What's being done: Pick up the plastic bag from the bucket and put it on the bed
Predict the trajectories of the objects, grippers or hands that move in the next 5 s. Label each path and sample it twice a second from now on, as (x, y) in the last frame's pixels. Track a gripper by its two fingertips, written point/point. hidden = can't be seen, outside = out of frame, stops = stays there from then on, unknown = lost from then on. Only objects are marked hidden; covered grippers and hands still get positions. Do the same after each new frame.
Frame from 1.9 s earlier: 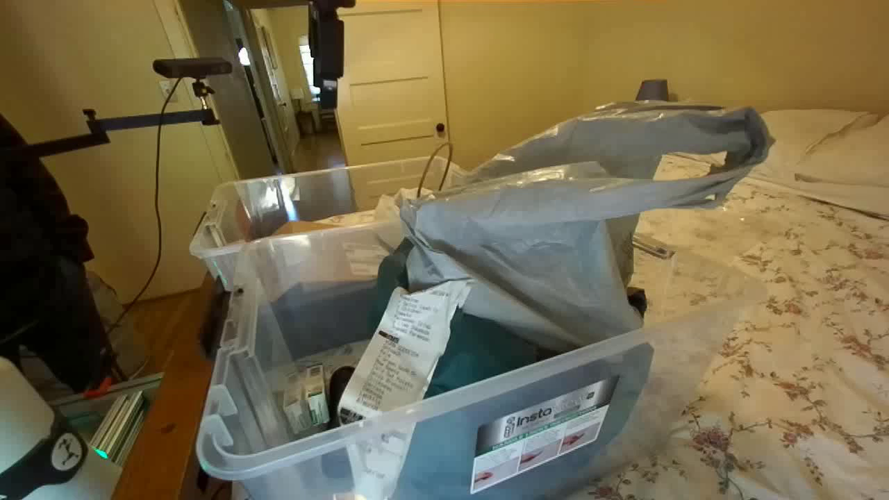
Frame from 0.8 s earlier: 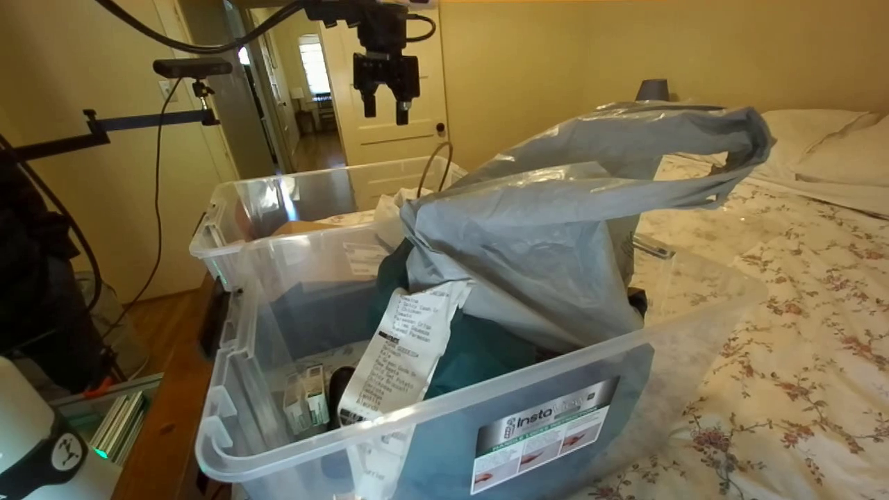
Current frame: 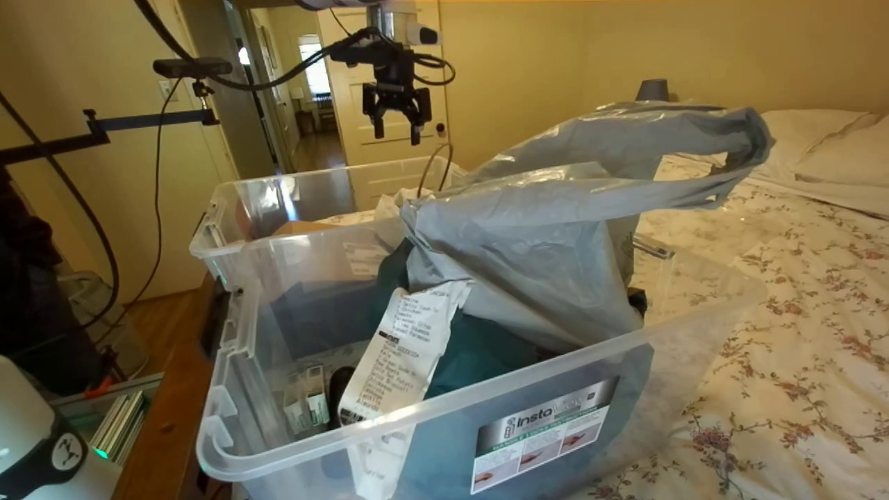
gripper: (416, 145)/(383, 139) (429, 155)/(396, 151) (437, 167)/(407, 162) (435, 193)/(407, 185) (432, 201)/(404, 191) (425, 216)/(405, 208) (422, 215)/(411, 210) (420, 208)/(420, 208) (425, 186)/(424, 186) (429, 204)/(429, 204) (428, 180)/(428, 180)

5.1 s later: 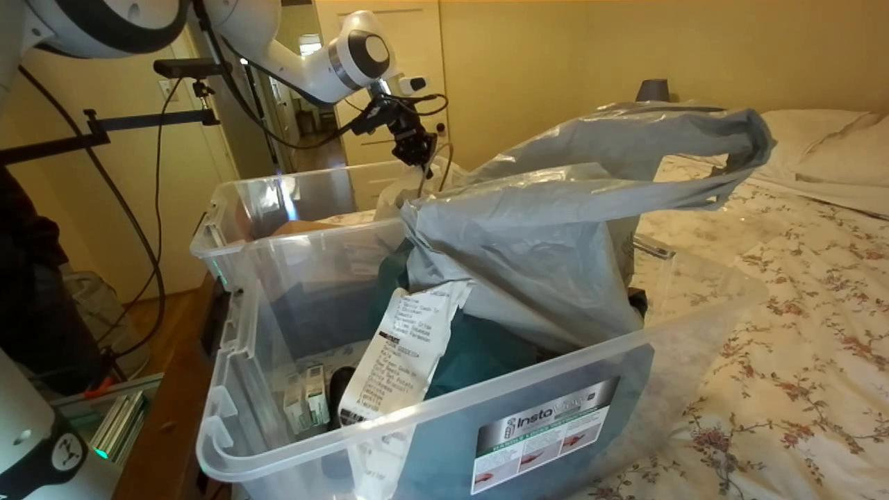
gripper: (430, 177)/(430, 177) (445, 185)/(445, 185) (447, 176)/(447, 176) (443, 180)/(443, 180) (438, 181)/(434, 182) (442, 173)/(425, 175) (448, 188)/(426, 190) (454, 204)/(434, 205) (447, 211)/(438, 212) (442, 203)/(441, 203) (433, 163)/(433, 163)

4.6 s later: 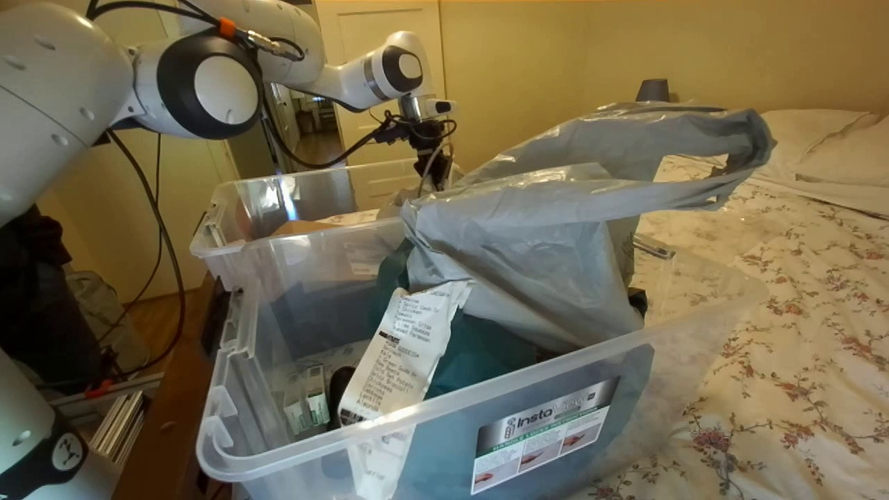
translucent white plastic bag: (413, 228) (407, 201) (401, 173) (395, 150) (392, 144) (396, 119) (401, 92) (406, 65) (417, 42) (449, 27) (473, 35)
gripper: (441, 198)/(441, 198) (430, 153)/(430, 153) (419, 98)/(419, 98) (393, 40)/(393, 41) (394, 42)/(394, 43) outside outside outside outside outside outside

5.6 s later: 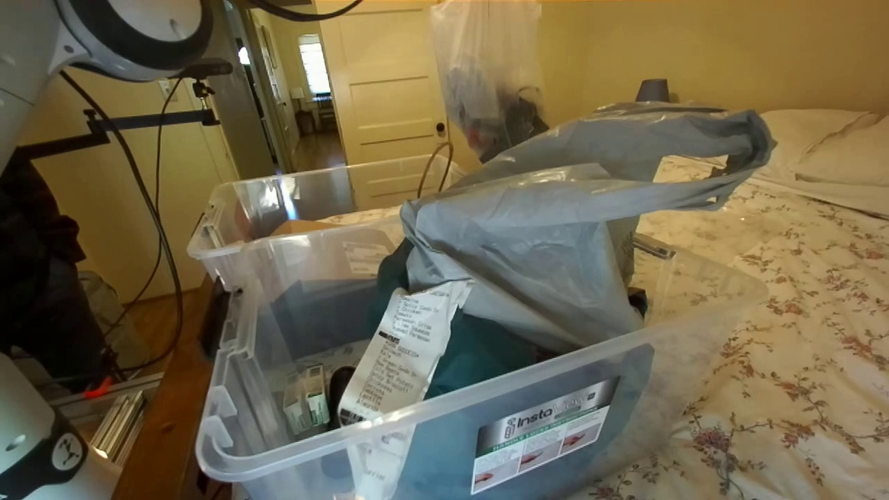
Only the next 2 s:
translucent white plastic bag: (492, 67) (532, 121) (512, 162) (502, 182) (502, 188)
gripper: outside outside (523, 77)/(523, 77) (501, 120)/(500, 120) (503, 137)/(500, 138)

